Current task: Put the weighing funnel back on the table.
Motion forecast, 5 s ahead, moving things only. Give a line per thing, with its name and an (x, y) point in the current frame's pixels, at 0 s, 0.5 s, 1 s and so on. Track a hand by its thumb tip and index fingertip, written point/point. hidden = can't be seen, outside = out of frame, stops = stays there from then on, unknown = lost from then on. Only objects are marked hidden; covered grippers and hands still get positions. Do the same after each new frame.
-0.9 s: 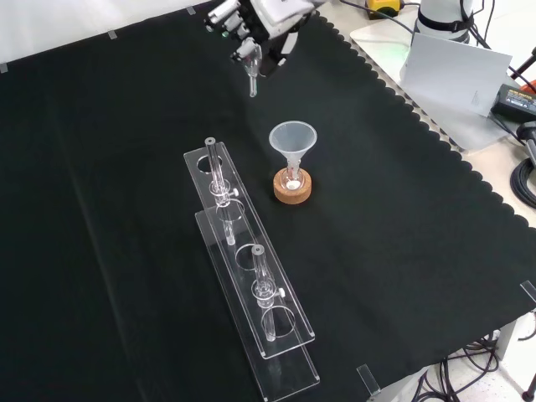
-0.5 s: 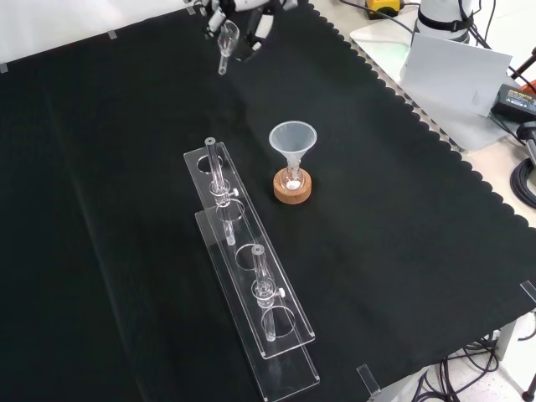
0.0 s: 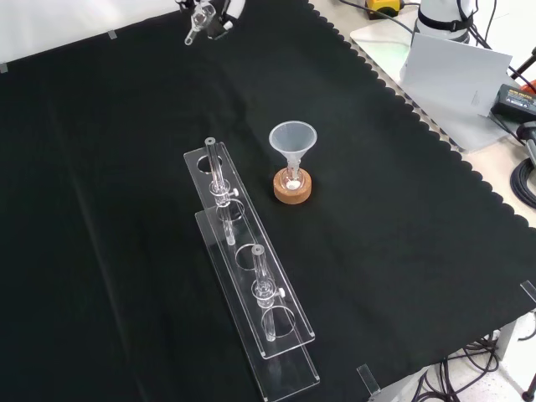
glass weighing funnel: (200, 20) (185, 19) (182, 38) (180, 49) (181, 68) (183, 88) (185, 106) (185, 116) (185, 120) (186, 123) (189, 123)
five-fingered robot hand: (213, 36)/(192, 14) (196, 33)/(177, 14) (193, 51)/(174, 33) (192, 62)/(173, 45) (192, 80)/(175, 64) (193, 99)/(177, 83) (195, 116)/(179, 101) (195, 125)/(179, 111) (195, 128)/(176, 118) (197, 127)/(171, 120) (201, 114)/(153, 99)

